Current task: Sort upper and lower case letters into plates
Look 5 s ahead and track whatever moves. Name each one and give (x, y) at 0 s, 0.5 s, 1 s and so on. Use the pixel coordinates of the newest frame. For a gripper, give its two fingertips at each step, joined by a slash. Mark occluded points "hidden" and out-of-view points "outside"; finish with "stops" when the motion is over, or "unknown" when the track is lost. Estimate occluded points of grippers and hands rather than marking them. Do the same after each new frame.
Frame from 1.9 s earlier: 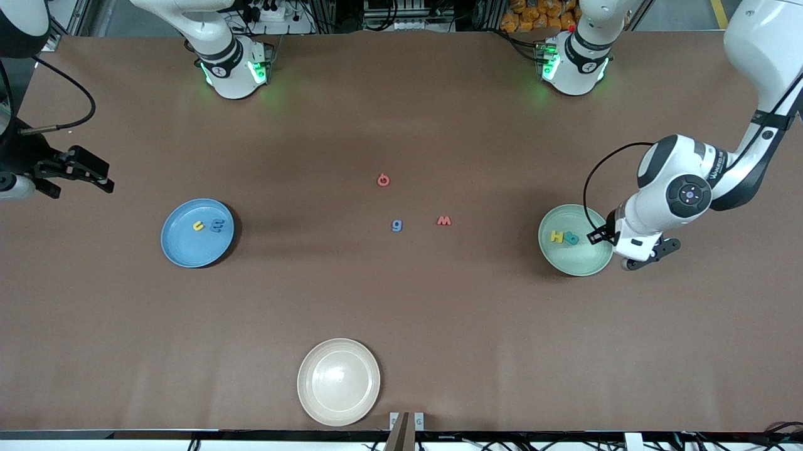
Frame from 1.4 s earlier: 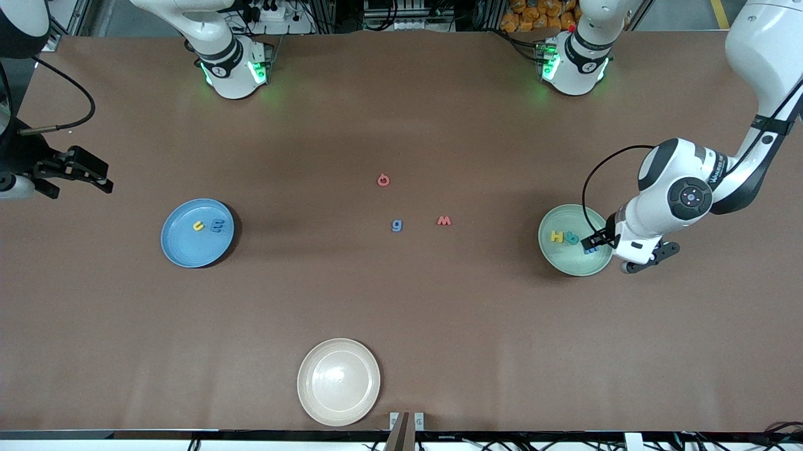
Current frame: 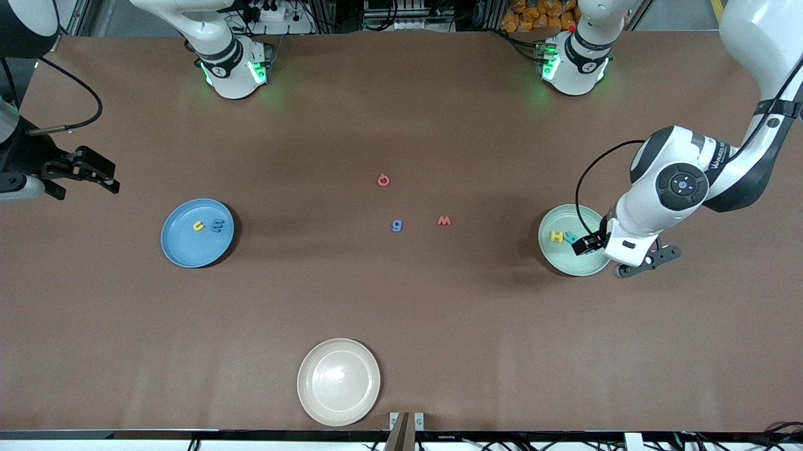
robot's left gripper: (582, 251)/(616, 237) (578, 254)/(613, 241) (578, 254)/(613, 241) (582, 256)/(618, 241) (589, 261)/(624, 246) (589, 260)/(624, 245) (592, 258)/(627, 242) (605, 254)/(642, 240) (604, 253)/(641, 239) (602, 251)/(639, 238) (596, 251)/(633, 238)
robot's right gripper: (66, 195)/(116, 189) (77, 197)/(126, 190) (124, 217)/(170, 208) (193, 216)/(237, 213) (291, 223)/(330, 226) (360, 227)/(392, 236) (375, 228)/(403, 235) (383, 229)/(404, 233) (383, 229)/(402, 233) (386, 229)/(402, 232) (391, 229)/(400, 231)

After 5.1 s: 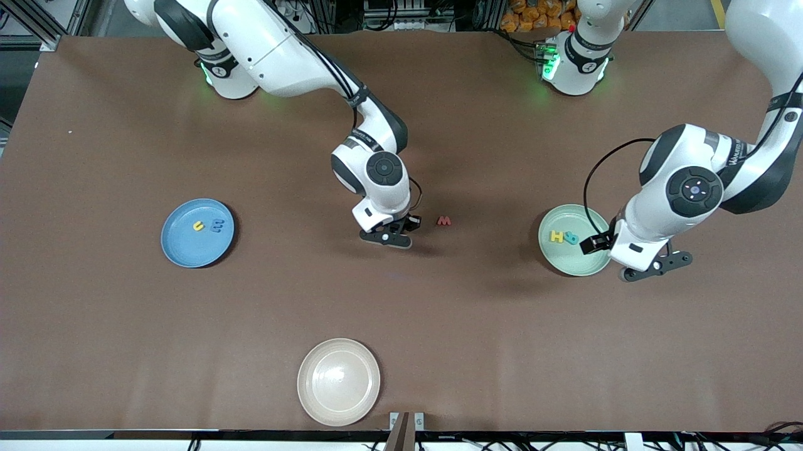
robot's left gripper: (592, 250)/(629, 238) (580, 248)/(618, 236) (545, 243)/(581, 232) (466, 215)/(504, 206) (425, 187)/(463, 183) (394, 180)/(429, 179) (372, 176)/(404, 175) (367, 193)/(398, 190) (367, 183)/(397, 178) (374, 183)/(387, 180) (380, 191)/(391, 188)
robot's right gripper: (391, 230)/(400, 231) (361, 240)/(371, 241) (280, 236)/(291, 236) (201, 240)/(211, 239) (186, 235)/(196, 233) (192, 233)/(201, 231) (192, 230)/(207, 226) (159, 238)/(194, 230) (108, 226)/(152, 217) (91, 218)/(138, 209) (59, 204)/(111, 196)

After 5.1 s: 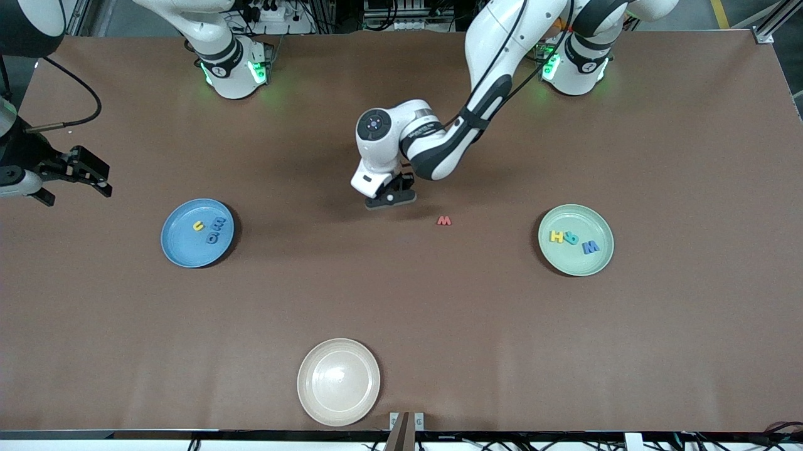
robot's left gripper: (386, 198)/(397, 196) (429, 240)/(442, 238) (512, 267)/(526, 266) (561, 246)/(575, 245) (560, 227)/(573, 226) (560, 230)/(586, 226) (594, 249)/(633, 246) (631, 244)/(676, 241) (684, 220)/(734, 218) (674, 200)/(728, 202) (681, 182)/(737, 184)
robot's right gripper: (55, 201)/(108, 193) (59, 197)/(111, 188) (125, 189)/(175, 179) (174, 196)/(220, 185) (281, 192)/(324, 189) (360, 200)/(399, 197) (402, 211)/(438, 211) (425, 222)/(456, 220) (424, 226)/(453, 223) (428, 225)/(455, 222) (433, 227)/(455, 224)

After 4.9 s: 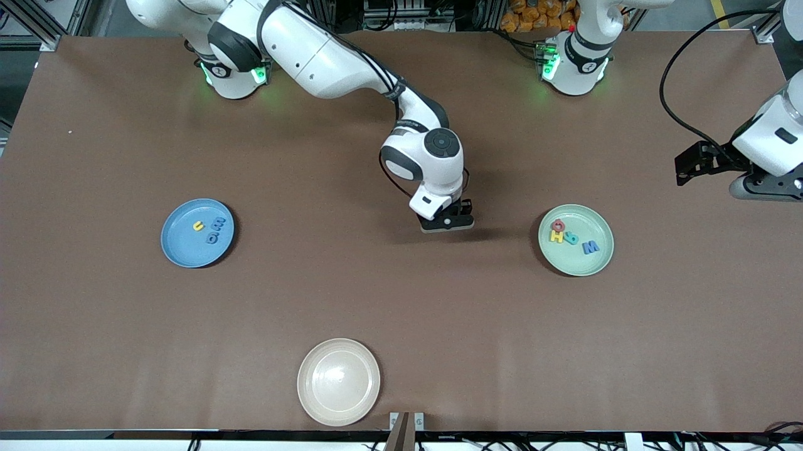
robot's left gripper: (681, 182)/(736, 185) (689, 168)/(745, 167) (696, 160)/(752, 156) (703, 150)/(759, 145) (710, 147)/(766, 141) (709, 146)/(765, 140) (705, 144)/(760, 138) (698, 145)/(752, 139) (698, 146)/(752, 140) (696, 153)/(750, 147) (700, 156)/(753, 150)
robot's right gripper: (432, 227)/(455, 224) (435, 228)/(452, 226) (436, 231)/(449, 229) (398, 239)/(413, 238) (299, 229)/(315, 231) (218, 226)/(233, 227) (188, 225)/(202, 225) (175, 229)/(202, 226) (151, 229)/(189, 222) (80, 212)/(127, 204) (60, 185)/(109, 177)

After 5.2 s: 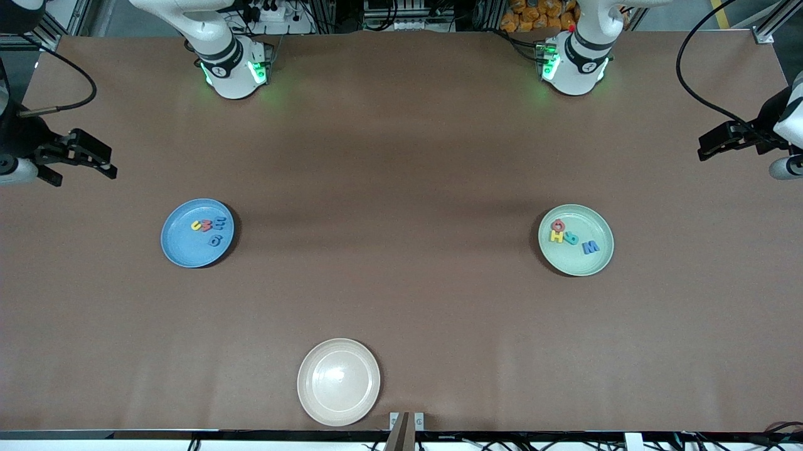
robot's left gripper: (702, 157)/(755, 150) (700, 179)/(750, 172) (705, 188)/(755, 180) (718, 195)/(766, 186) (734, 196)/(785, 187) stops
robot's right gripper: (64, 181)/(114, 174) (64, 174)/(114, 168) (59, 164)/(108, 160) (51, 163)/(101, 160) (51, 167)/(101, 164) stops

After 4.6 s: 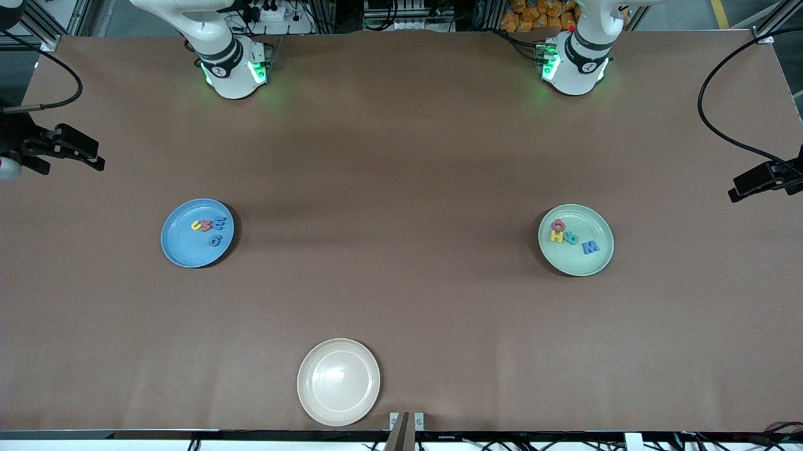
robot's left gripper: (734, 198)/(785, 190) (734, 198)/(785, 190) (734, 198)/(785, 190) (734, 198)/(785, 190) (734, 198)/(785, 190) (734, 198)/(785, 190) (734, 198)/(785, 190) (732, 199)/(783, 191) (722, 198)/(774, 196) (718, 198)/(770, 197) (706, 198)/(758, 199)

